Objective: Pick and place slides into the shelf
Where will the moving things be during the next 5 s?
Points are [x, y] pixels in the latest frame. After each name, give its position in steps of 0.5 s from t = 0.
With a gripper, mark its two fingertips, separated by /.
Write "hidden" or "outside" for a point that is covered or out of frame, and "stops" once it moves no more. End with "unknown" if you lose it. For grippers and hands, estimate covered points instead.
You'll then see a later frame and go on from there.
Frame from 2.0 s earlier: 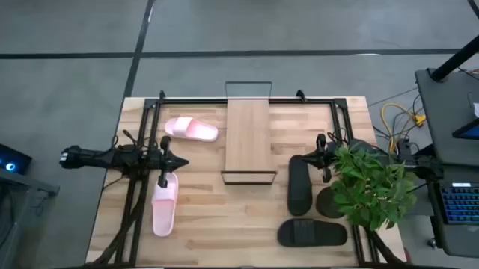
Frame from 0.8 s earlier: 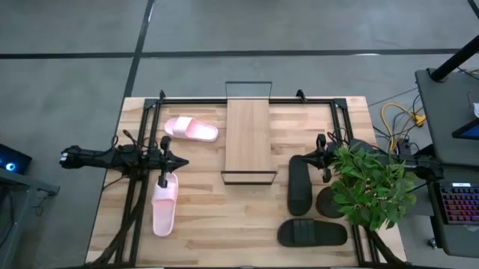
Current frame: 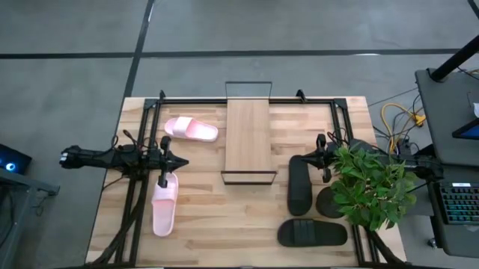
robot's left gripper: [189, 163]/[189, 163] [189, 163]/[189, 163] [189, 163]/[189, 163] [189, 163]/[189, 163] [189, 163]/[189, 163] [189, 163]/[189, 163] [189, 163]/[189, 163] [185, 154]/[185, 155] [185, 138]/[187, 147] stops
robot's right gripper: [300, 158]/[300, 158] [300, 158]/[300, 158] [300, 158]/[300, 158] [300, 158]/[300, 158] [300, 158]/[300, 158] [300, 158]/[300, 158] [300, 157]/[300, 157] [305, 149]/[305, 148] [304, 145]/[304, 136] [299, 150]/[299, 142] [295, 170]/[295, 160]

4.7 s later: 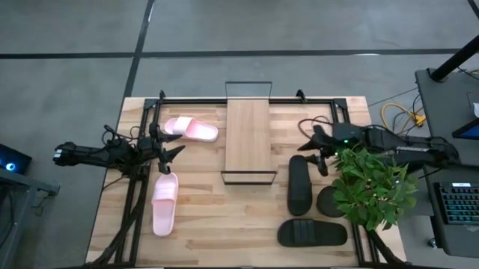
black slide sandal: [299, 185] [299, 185] [299, 185] [299, 185] [299, 185] [299, 185] [299, 165] [299, 145] [299, 125] [274, 113] [249, 114]
robot's left gripper: [185, 138]/[188, 147] [185, 138]/[188, 148] [186, 139]/[188, 148] [186, 138]/[188, 148] [185, 138]/[188, 147] [185, 138]/[188, 147] [185, 138]/[188, 147] [185, 138]/[188, 147] [185, 138]/[188, 147] [188, 136]/[193, 143] [193, 125]/[198, 135]
robot's right gripper: [297, 160]/[296, 152] [295, 174]/[294, 165] [296, 182]/[295, 173] [301, 190]/[300, 184] [301, 191]/[301, 186] [301, 189]/[301, 189] [302, 180]/[302, 180] [300, 160]/[300, 160] [293, 133]/[293, 132] [270, 118]/[270, 117] [246, 127]/[246, 127]

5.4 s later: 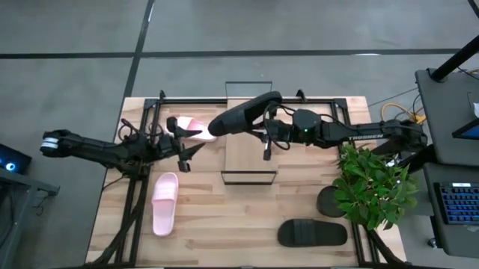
black slide sandal: [244, 115] [244, 116] [243, 115] [244, 115] [245, 113] [245, 113] [244, 114] [242, 115] [236, 118] [223, 121] [209, 124]
robot's left gripper: [202, 131]/[205, 142] [208, 126]/[211, 136] [209, 127]/[212, 137] [208, 129]/[211, 139] [209, 128]/[212, 137] [206, 121]/[211, 131] [211, 123]/[215, 132] [220, 123]/[223, 129] [215, 124]/[215, 125] [198, 126]/[198, 127] [186, 125]/[186, 126]
robot's right gripper: [243, 129]/[243, 129] [241, 131]/[241, 130] [241, 129]/[241, 128] [242, 128]/[242, 128] [242, 127]/[243, 127] [242, 128]/[242, 127] [241, 129]/[241, 128] [241, 131]/[241, 131] [241, 134]/[241, 132] [248, 137]/[248, 128] [252, 139]/[251, 132]

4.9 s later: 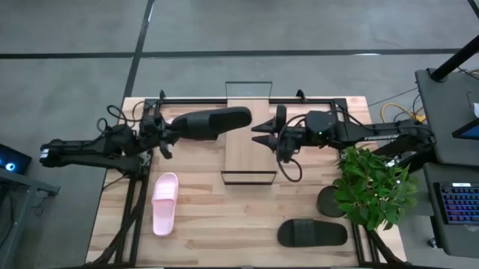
black slide sandal: [210, 123] [206, 132] [209, 140] [205, 137] [205, 134] [208, 138] [212, 140] [213, 139] [218, 131] [232, 117] [243, 133]
robot's left gripper: [188, 125]/[188, 126] [183, 132]/[183, 133] [185, 138]/[185, 138] [184, 137]/[184, 138] [184, 135]/[184, 136] [188, 138]/[188, 139] [193, 140]/[193, 141] [191, 137]/[191, 142] [181, 127]/[183, 137] [172, 122]/[175, 132] [186, 133]/[189, 141]
robot's right gripper: [252, 138]/[251, 130] [253, 141]/[251, 137] [252, 140]/[250, 138] [246, 143]/[244, 143] [247, 143]/[244, 144] [247, 140]/[244, 142] [244, 142]/[242, 144] [243, 140]/[242, 139] [249, 136]/[248, 134] [258, 131]/[257, 129] [273, 142]/[273, 140]

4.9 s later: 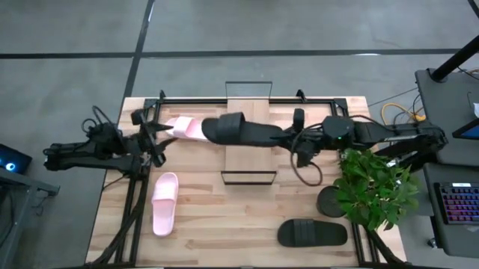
black slide sandal: [242, 132] [244, 138] [242, 140] [243, 138] [234, 129] [234, 135] [242, 148] [252, 153] [256, 154] [258, 155] [263, 156]
robot's left gripper: [182, 131]/[185, 140] [196, 134]/[199, 141] [208, 137]/[210, 144] [211, 140]/[212, 141] [202, 129]/[202, 130] [201, 135]/[202, 137] [212, 149]/[212, 150] [222, 153]/[222, 154] [225, 152]/[225, 153] [226, 151]/[226, 152] [232, 151]/[232, 152]
robot's right gripper: [271, 140]/[271, 138] [273, 145]/[272, 143] [271, 146]/[271, 143] [271, 145]/[271, 143] [272, 139]/[272, 130] [274, 133]/[274, 125] [267, 140]/[266, 133] [256, 146]/[254, 140] [256, 149]/[252, 143] [255, 151]/[253, 148] [255, 151]/[253, 148]

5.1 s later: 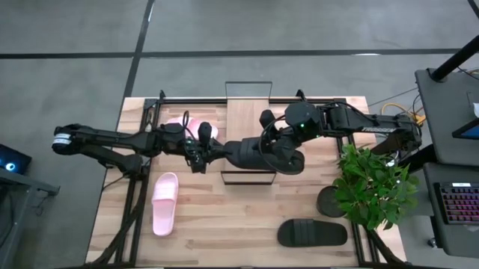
black slide sandal: [264, 156] [264, 156] [261, 148] [256, 150] [251, 152] [252, 155] [253, 162] stops
robot's left gripper: [232, 151]/[232, 152] [233, 149]/[232, 152] [218, 140]/[218, 148] [200, 136]/[200, 144] [193, 136]/[192, 144] [191, 133]/[191, 141] [193, 131]/[193, 139] [196, 130]/[197, 138] [195, 129]/[196, 137] stops
robot's right gripper: [255, 151]/[253, 148] [254, 149]/[254, 148] [250, 138]/[250, 138] [241, 143]/[241, 143] [241, 147]/[241, 147] [242, 152]/[242, 152] [243, 158]/[243, 158] [243, 161]/[243, 161] [241, 160]/[241, 160] [243, 160]/[239, 157] [243, 161]/[238, 156]

